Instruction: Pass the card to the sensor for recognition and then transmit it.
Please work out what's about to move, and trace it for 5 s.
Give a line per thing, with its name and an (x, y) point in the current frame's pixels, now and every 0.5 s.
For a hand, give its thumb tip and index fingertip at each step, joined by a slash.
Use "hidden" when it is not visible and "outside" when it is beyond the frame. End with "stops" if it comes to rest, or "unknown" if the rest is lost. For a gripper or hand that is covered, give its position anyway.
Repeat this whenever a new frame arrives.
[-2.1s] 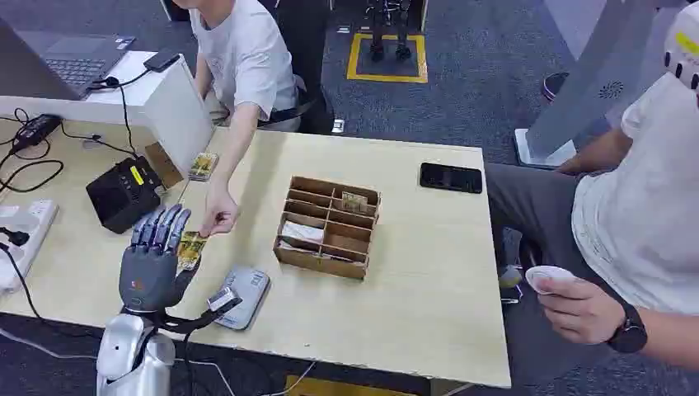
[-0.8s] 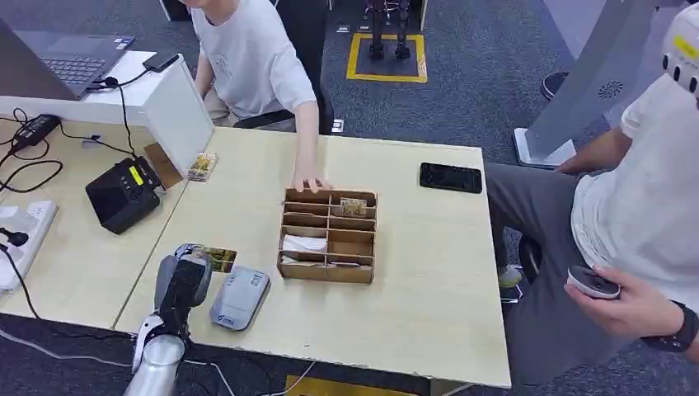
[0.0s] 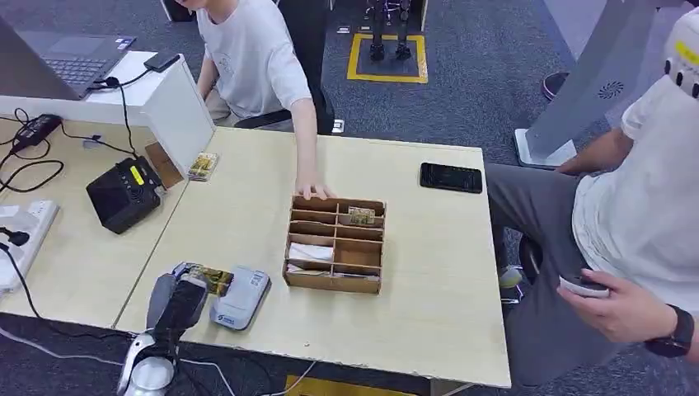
gold patterned card: (212, 280) (229, 288) (241, 283) (223, 241) (161, 162) (194, 167) (202, 180) (203, 174) stops
gray card reader: (240, 298) (240, 299) (246, 298) (255, 296) stops
white handheld controller: (584, 287) (578, 280) (587, 264) (574, 245) (506, 235) (512, 228) (526, 231) (614, 193) (636, 176) (607, 184) (592, 195)
robot hand: (202, 282)/(194, 268) (221, 289)/(213, 274) (231, 282)/(224, 269) (212, 238)/(204, 228) (152, 163)/(141, 154) (192, 177)/(188, 167) (198, 183)/(196, 173) (237, 223)/(219, 178) (284, 257)/(262, 192) (318, 272)/(307, 205) (301, 251)/(306, 197)
card recipient's right-side hand: (298, 195)/(308, 199) (288, 193)/(298, 201) (271, 195)/(282, 207) (267, 192)/(279, 205) (264, 184)/(273, 198) (197, 165)/(201, 174) (218, 180)/(213, 187) (218, 174)/(212, 184) (211, 165)/(208, 178) (201, 161)/(206, 175) (198, 161)/(204, 171)
card recipient's left-side hand: outside outside (163, 4)/(152, 1) (174, 6)/(167, 1) (175, 3)/(166, 0) (210, 108)/(205, 105) (209, 105)/(203, 103) (207, 100)/(201, 97) outside outside outside
operator's hand with wristwatch: (583, 272)/(558, 290) (578, 265)/(551, 282) (594, 248)/(554, 262) (584, 231)/(540, 240) (510, 226)/(481, 231) (524, 222)/(488, 222) (536, 218)/(503, 229) (624, 183)/(590, 184) (646, 168)/(615, 165) (619, 178)/(585, 175) (603, 190)/(571, 190)

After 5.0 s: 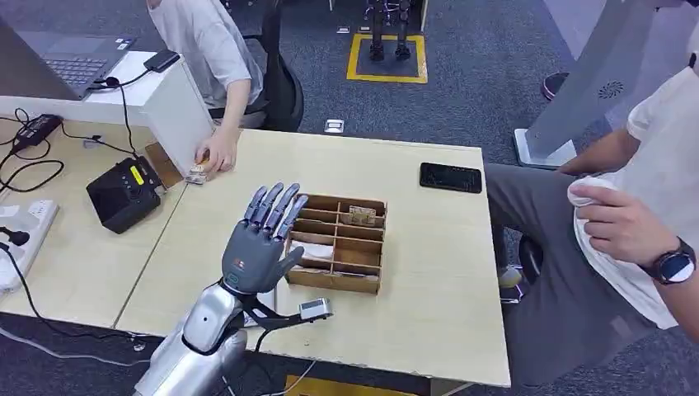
white handheld controller: (592, 195) (587, 199) (589, 194) (591, 188) (610, 167) (618, 159) (624, 161) (626, 157) (609, 150) (585, 157) (575, 164)
robot hand: (301, 251)/(306, 197) (291, 251)/(294, 196) (290, 256)/(293, 198) (289, 261)/(292, 201) (292, 263)/(294, 200) (285, 241)/(287, 175) (276, 236)/(284, 171) (278, 247)/(292, 183) (290, 251)/(308, 187) (310, 249)/(330, 185) (317, 250)/(337, 189)
operator's hand with wristwatch: (603, 190)/(571, 190) (598, 194)/(565, 195) (600, 189)/(565, 189) (601, 183)/(565, 183) (618, 162)/(583, 163) (627, 154)/(590, 156) (633, 156)/(597, 157) (635, 151)/(599, 153) (618, 144)/(584, 146) (596, 150)/(563, 154) (587, 158)/(554, 161)

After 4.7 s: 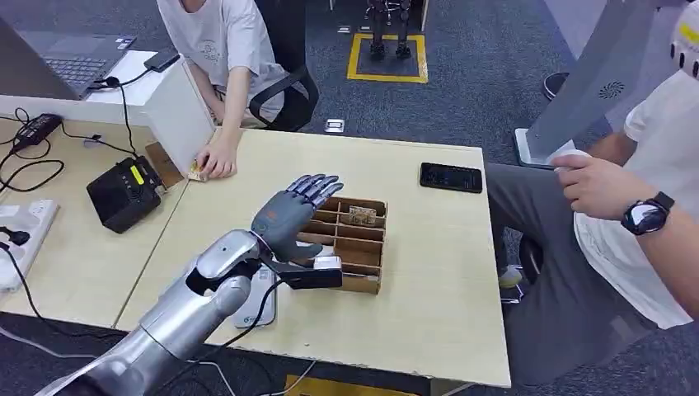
white handheld controller: (572, 164) (577, 163) (581, 163) (578, 167) (572, 170) (570, 167) (569, 164) (565, 165) (565, 165) (570, 165) (592, 157)
robot hand: (321, 248)/(342, 185) (314, 250)/(334, 191) (309, 252)/(328, 194) (309, 250)/(327, 191) (308, 247)/(327, 188) (309, 248)/(327, 188) (309, 248)/(328, 188) (309, 248)/(328, 187) (311, 245)/(328, 186) (313, 235)/(323, 194) (314, 227)/(320, 206)
operator's hand with wristwatch: (584, 158)/(553, 162) (588, 158)/(555, 161) (591, 158)/(557, 160) (588, 161)/(555, 164) (582, 164)/(549, 168) (580, 162)/(548, 165) (579, 160)/(547, 162) (576, 160)/(543, 163) (577, 161)/(544, 165) (582, 161)/(549, 165) (603, 154)/(570, 158)

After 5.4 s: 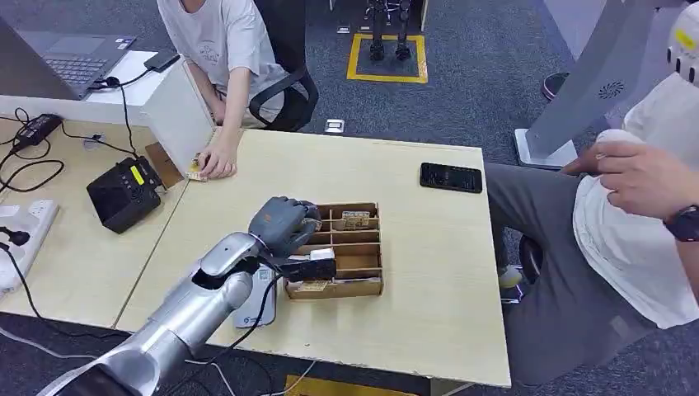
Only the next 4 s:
gold patterned card: hidden hidden hidden (177, 53) (196, 100) (206, 136) (203, 156) (200, 164) (199, 167)
white handheld controller: (619, 145) (579, 155) (539, 164) (512, 173) (507, 181) (514, 217) hidden hidden hidden
robot hand: (315, 224)/(319, 213) (258, 147)/(256, 138) (201, 70)/(194, 62) (175, 46)/(166, 37) (194, 100)/(192, 87) (205, 137)/(199, 97) (154, 161)/(125, 100) outside outside
card recipient's right-side hand: (199, 164)/(202, 176) (205, 156)/(204, 168) (211, 147)/(206, 160) (214, 138)/(208, 150) (210, 126)/(208, 136) (208, 133)/(209, 141) (208, 146)/(211, 153) (205, 152)/(212, 158) (201, 157)/(212, 160)
operator's hand with wristwatch: (629, 144)/(594, 149) (590, 152)/(556, 158) (552, 159)/(519, 166) (527, 166)/(494, 174) (523, 173)/(488, 179) (530, 208)/(496, 217) outside outside outside

